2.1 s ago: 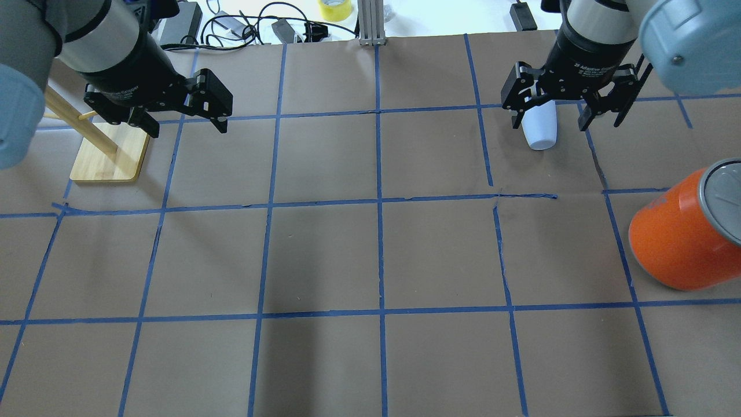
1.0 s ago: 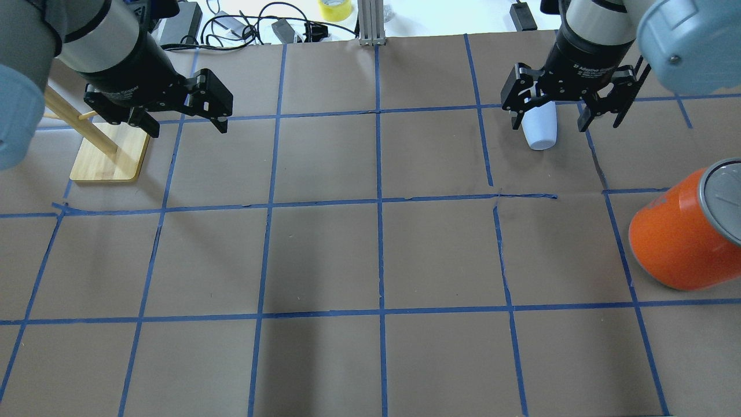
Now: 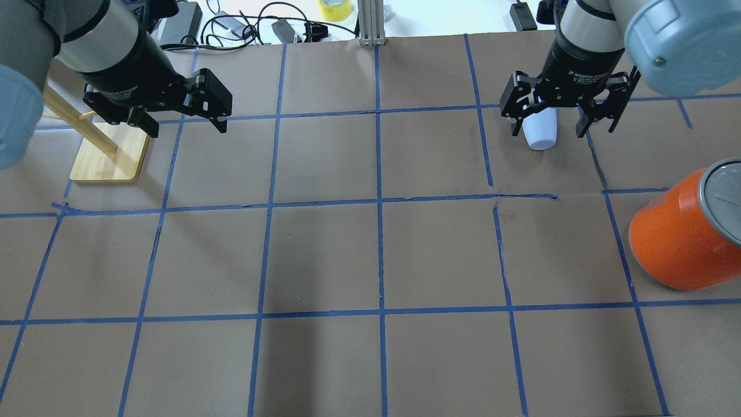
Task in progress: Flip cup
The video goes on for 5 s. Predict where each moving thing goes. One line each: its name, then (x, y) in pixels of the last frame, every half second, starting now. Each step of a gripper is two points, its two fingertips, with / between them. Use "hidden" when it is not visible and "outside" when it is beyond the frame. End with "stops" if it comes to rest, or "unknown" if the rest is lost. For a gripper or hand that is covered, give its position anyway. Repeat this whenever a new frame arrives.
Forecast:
pale blue cup: (540, 124) (540, 124) (540, 124) (540, 124) (540, 124) (535, 121) (527, 117) (513, 111) (432, 112) (381, 118) hidden
robot's right gripper: (517, 131)/(577, 133) (526, 131)/(583, 130) (522, 113)/(569, 109) (525, 119)/(567, 119) (523, 129)/(563, 129) (521, 127)/(559, 127) (518, 125)/(550, 125) (493, 112)/(525, 110) (415, 121)/(445, 108) (364, 147)/(383, 120) (347, 171)/(353, 140)

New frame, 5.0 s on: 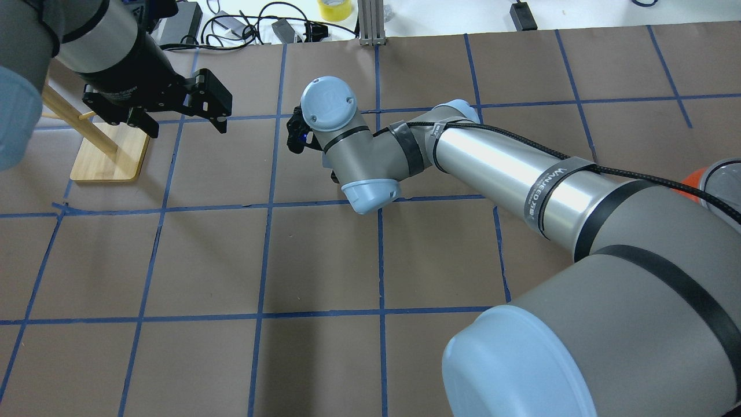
robot's left gripper: (160, 133)/(222, 127) (160, 133)/(222, 127) (160, 133)/(221, 128) (160, 133)/(222, 128) (160, 133)/(222, 128) (160, 133)/(221, 127) (150, 132)/(210, 123) (177, 133)/(222, 116) (250, 149)/(280, 129) (290, 162)/(311, 140) (318, 165)/(336, 147)
robot's right gripper: (347, 171)/(353, 139) (343, 183)/(344, 151) (333, 194)/(333, 163) (332, 196)/(332, 165) (330, 194)/(330, 156) (327, 179)/(330, 139) (344, 144)/(368, 109) (446, 87)/(487, 69) (496, 96)/(549, 88) (500, 111)/(559, 112) (503, 117)/(564, 119)

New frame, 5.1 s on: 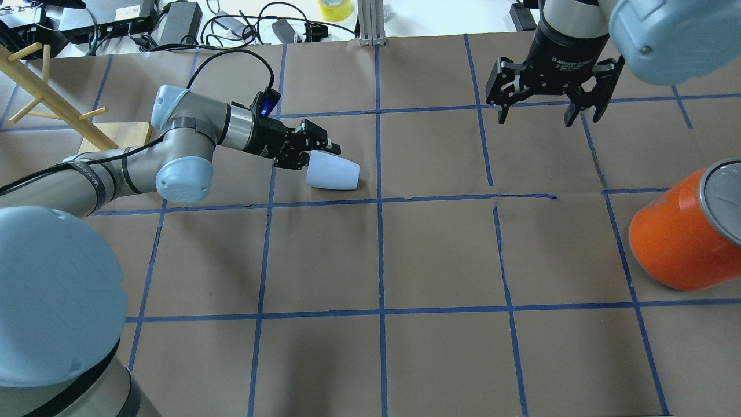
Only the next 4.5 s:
pale blue cup: (332, 171) (329, 151) (302, 127) (239, 108) (212, 130) (206, 136) stops
robot's left gripper: (324, 163)/(339, 148) (335, 150)/(336, 148) (313, 101)/(314, 99) (239, 92)/(242, 92) (221, 121)/(224, 121) (210, 123)/(217, 123) (194, 109)/(231, 107) (178, 109)/(226, 105) (143, 123)/(201, 118) (146, 132)/(208, 130)
robot's right gripper: (504, 120)/(565, 122) (522, 129)/(585, 131) (533, 122)/(597, 126) (516, 120)/(578, 124) (508, 119)/(570, 123) (511, 120)/(573, 123) (511, 126)/(573, 128) (513, 131)/(575, 133) (512, 128)/(574, 131) (514, 124)/(577, 128)

